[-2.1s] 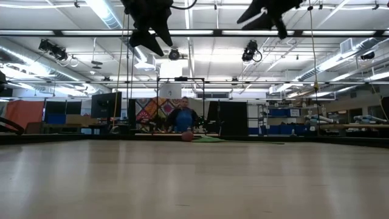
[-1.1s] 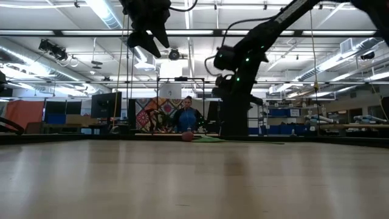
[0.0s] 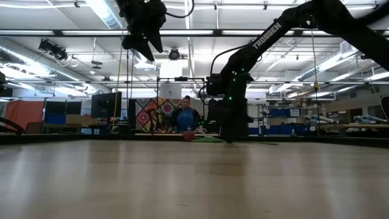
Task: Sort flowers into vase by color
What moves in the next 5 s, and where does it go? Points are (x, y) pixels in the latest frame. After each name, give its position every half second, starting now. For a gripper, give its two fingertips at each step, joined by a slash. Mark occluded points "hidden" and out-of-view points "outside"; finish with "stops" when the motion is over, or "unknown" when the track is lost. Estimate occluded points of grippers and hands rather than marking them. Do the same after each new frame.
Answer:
red artificial flower with green stem: (218, 139) (184, 68) (163, 24) (159, 21) (157, 20) (143, 22) (122, 24) (118, 24) (127, 26) (112, 28) (64, 30)
robot's left gripper: (152, 60)/(160, 52) (144, 46)/(149, 38) (151, 21)/(152, 11) (159, 6)/outside outside outside outside outside outside outside outside
robot's right gripper: (226, 145)/(227, 145) (187, 87)/(187, 87) (164, 21)/(164, 21) (160, 12)/(160, 12) (158, 7)/(158, 8) (155, 10)/(159, 14) outside outside outside outside outside

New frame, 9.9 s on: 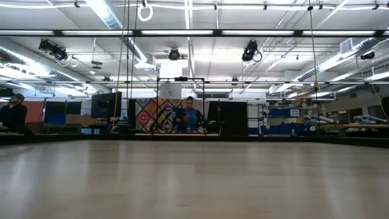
robot's left gripper: outside outside outside (108, 7)/outside outside outside (88, 37)/(88, 36) (75, 36)/(74, 35) (93, 50)/(93, 50) stops

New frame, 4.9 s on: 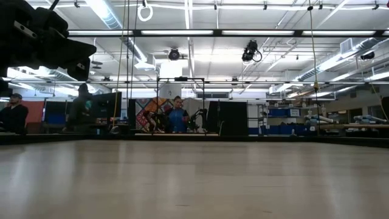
robot's right gripper: outside outside (307, 12)/(304, 18) (303, 49)/(301, 54) (299, 64)/(299, 67) (299, 54)/(299, 58) stops

